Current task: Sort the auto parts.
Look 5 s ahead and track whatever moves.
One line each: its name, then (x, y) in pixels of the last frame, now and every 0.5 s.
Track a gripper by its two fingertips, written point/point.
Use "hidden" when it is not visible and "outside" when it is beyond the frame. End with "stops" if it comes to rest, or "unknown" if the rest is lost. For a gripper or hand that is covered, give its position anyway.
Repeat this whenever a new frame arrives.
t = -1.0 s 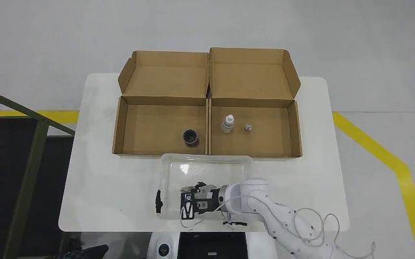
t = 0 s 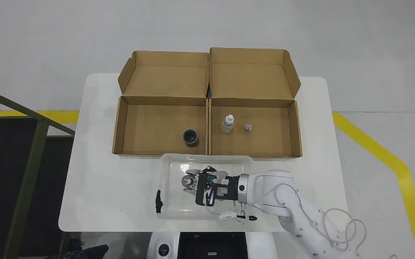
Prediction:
silver metal cylindrical part: (189, 181) (196, 172) (203, 163) (204, 160) (198, 147) (190, 131) hidden hidden hidden hidden (194, 120)
robot's right gripper: (184, 187)/(186, 174) (192, 172)/(195, 159) (200, 166)/(204, 153) (200, 164)/(204, 151) (189, 155)/(193, 142) (184, 134)/(189, 123) (185, 120)/(191, 111) (187, 117)/(193, 109) (187, 120)/(193, 110) (181, 121)/(190, 107) (174, 127)/(185, 105)

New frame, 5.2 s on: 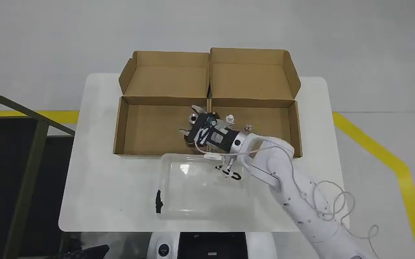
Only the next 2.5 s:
robot's right gripper: (180, 131)/(194, 106) (222, 135)/(247, 106) (256, 147)/(295, 116) (278, 155)/(318, 131) (286, 159)/(327, 137) unknown

